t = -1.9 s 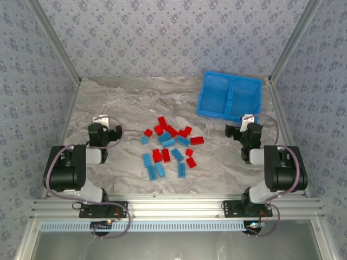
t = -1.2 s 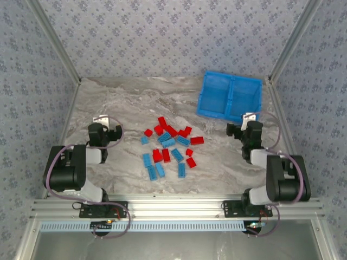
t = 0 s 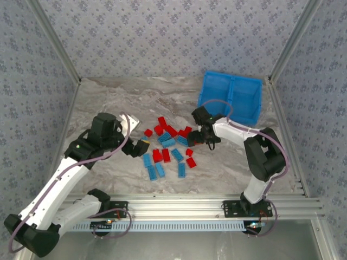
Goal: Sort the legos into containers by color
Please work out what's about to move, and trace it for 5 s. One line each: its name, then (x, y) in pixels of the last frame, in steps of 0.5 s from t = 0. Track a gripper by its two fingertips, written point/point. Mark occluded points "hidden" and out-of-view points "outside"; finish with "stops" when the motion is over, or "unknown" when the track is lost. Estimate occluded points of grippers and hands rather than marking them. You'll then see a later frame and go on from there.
long red brick: (197, 141) hidden hidden hidden (237, 103) stops
robot's left gripper: (132, 130)/(148, 143) (133, 135)/(148, 147) (132, 134)/(147, 146) (133, 132)/(147, 147) (133, 133)/(148, 148) (133, 132)/(150, 136) (170, 156)/(183, 156) (177, 171)/(185, 172) (189, 146)/(194, 146) (208, 96)/(213, 97) (210, 100)/(218, 102)
robot's right gripper: (192, 142)/(210, 140) (190, 143)/(206, 141) (199, 132)/(210, 131) (237, 90)/(247, 95) (236, 93)/(247, 101) (236, 95)/(248, 104) (211, 124)/(229, 130) (215, 135)/(233, 140) (218, 135)/(237, 141) (222, 137)/(240, 143) (225, 137)/(244, 144)

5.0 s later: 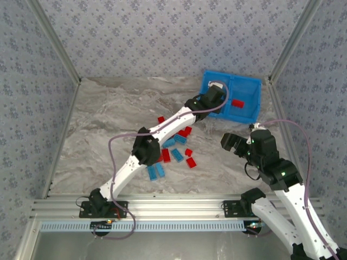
medium red brick: (191, 162) (191, 162) hidden hidden hidden hidden (246, 110) (246, 112) stops
robot's left gripper: (210, 100)/(218, 102) (198, 90)/(208, 94) (150, 130)/(169, 139) (139, 139)/(158, 145) (140, 139)/(160, 145) (142, 137)/(162, 143) (143, 140)/(162, 145) (163, 151)/(181, 157) (183, 150)/(196, 156) (188, 152)/(192, 154) (223, 116)/(228, 118)
robot's right gripper: (225, 137)/(244, 144) (213, 144)/(232, 147) (188, 164)/(206, 158) (185, 164)/(192, 160) (191, 146)/(197, 145) (238, 98)/(244, 99) (240, 97)/(249, 100) (233, 107)/(244, 111) (221, 131)/(237, 135) (224, 135)/(241, 139) (241, 136)/(257, 143)

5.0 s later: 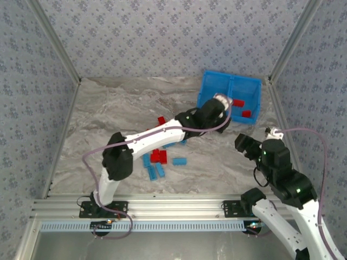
long blue brick: (179, 161) (179, 161) (179, 161) (179, 161) (179, 161) (179, 161) (180, 160) hidden hidden (204, 103) (204, 103)
robot's left gripper: (222, 117)/(227, 119) (238, 107)/(242, 110) (235, 89)/(248, 98) (221, 82)/(239, 95) (158, 121)/(177, 133) (128, 145)/(148, 154) (127, 148)/(147, 156) (132, 147)/(153, 153) (132, 153)/(153, 154) (138, 160)/(157, 159) (152, 170)/(164, 168)
robot's right gripper: (240, 135)/(257, 142) (248, 142)/(265, 150) (248, 143)/(264, 151) (238, 144)/(255, 150) (198, 157)/(213, 150) (181, 170)/(189, 154) (179, 164)/(180, 160) (197, 116)/(202, 114) (210, 88)/(214, 89) (207, 89)/(216, 90) (204, 110)/(219, 113)

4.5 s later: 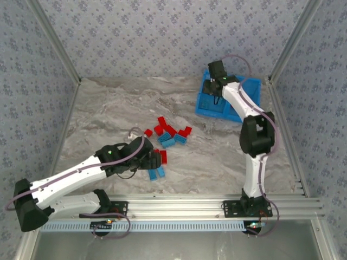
long blue brick: (160, 170) hidden hidden hidden hidden hidden hidden (215, 108) stops
robot's left gripper: (138, 160)/(157, 159) (152, 170)/(164, 168) (156, 170)/(163, 169) (156, 169)/(161, 169) (166, 153)/(170, 153) (212, 98)/(215, 98) (212, 96)/(217, 98) (212, 91)/(222, 95) (162, 108)/(177, 115) (133, 165)/(149, 163) (141, 174)/(156, 171)
robot's right gripper: (206, 89)/(216, 91) (204, 111)/(220, 113) (213, 119)/(230, 122) (212, 121)/(229, 124) (215, 121)/(233, 124) (233, 130)/(251, 136) (234, 133)/(252, 139) (226, 136)/(244, 140) (180, 152)/(195, 145) (169, 146)/(185, 141) (178, 144)/(195, 141)

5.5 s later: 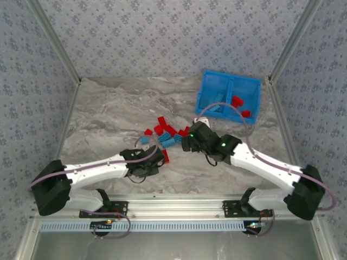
robot's left gripper: (148, 169)/(153, 168) (195, 114)/(201, 115) (207, 100)/(212, 100) (209, 97)/(219, 98) (195, 83)/(207, 84) (142, 132)/(156, 134) (126, 145)/(146, 146) (125, 146)/(145, 146) (124, 145)/(145, 146) (136, 143)/(155, 146) (133, 148)/(153, 150)
robot's right gripper: (186, 140)/(204, 138) (219, 134)/(238, 137) (230, 141)/(250, 145) (232, 143)/(251, 147) (217, 147)/(235, 147) (182, 148)/(197, 143) (175, 146)/(188, 140) (175, 145)/(184, 139) (177, 148)/(181, 145) (204, 107)/(210, 106) (210, 93)/(217, 94)

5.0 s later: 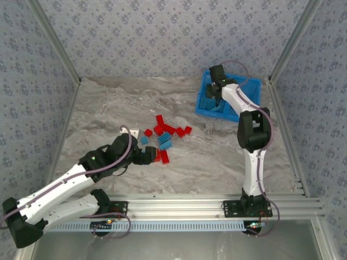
long red brick: (164, 157) (164, 157) hidden hidden hidden hidden hidden (237, 110) stops
robot's left gripper: (133, 148)/(153, 150) (130, 148)/(150, 149) (124, 145)/(145, 146) (120, 149)/(140, 149) (120, 150)/(141, 150) (135, 151)/(154, 154) (142, 157)/(161, 159) (144, 158)/(163, 160) (149, 157)/(165, 157) (155, 159)/(163, 159) (182, 141)/(190, 143)
robot's right gripper: (210, 93)/(217, 94) (205, 98)/(215, 99) (167, 154)/(178, 151) (160, 164)/(171, 160) (166, 160)/(171, 158) (209, 117)/(216, 117) (240, 108)/(245, 110) (235, 100)/(244, 104) (219, 110)/(233, 113) (222, 115)/(238, 119) (226, 121)/(242, 125)

